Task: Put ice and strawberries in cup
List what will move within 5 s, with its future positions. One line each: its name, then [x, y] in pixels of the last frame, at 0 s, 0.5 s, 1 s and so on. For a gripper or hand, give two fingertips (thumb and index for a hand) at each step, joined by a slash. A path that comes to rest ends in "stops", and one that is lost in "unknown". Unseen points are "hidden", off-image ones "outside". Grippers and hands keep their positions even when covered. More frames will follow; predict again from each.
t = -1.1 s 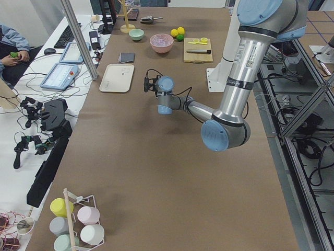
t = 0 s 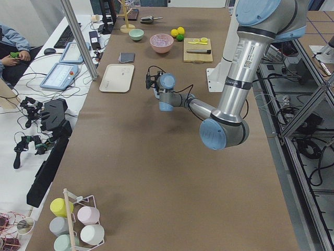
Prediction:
human hand on the left: [15, 58]/[20, 61] [15, 58]/[19, 61] [13, 57]/[18, 61] [12, 55]/[15, 59] [10, 53]/[13, 58] [9, 53]/[12, 58] [8, 54]/[12, 59] [9, 54]/[12, 59] [9, 54]/[12, 59] [8, 53]/[12, 59] [7, 52]/[10, 56]
human hand on the right: [19, 55]/[21, 60] [33, 47]/[38, 48] [34, 43]/[39, 44] [21, 42]/[23, 44] [8, 41]/[8, 44] [10, 47]/[9, 51] [21, 56]/[23, 61] stops
robot's left gripper: [157, 91]/[158, 78] [152, 101]/[153, 87] [145, 130]/[148, 115] [137, 158]/[143, 142] [141, 186]/[149, 169] [148, 194]/[153, 176] [154, 192]/[158, 173] [154, 193]/[159, 175] [155, 194]/[159, 175] [158, 195]/[162, 176] [158, 195]/[162, 176]
robot's right gripper: [169, 3]/outside [169, 3]/outside [170, 4]/outside [170, 4]/outside [170, 4]/outside [171, 4]/outside [172, 5]/[170, 1] [174, 5]/[172, 1] stops

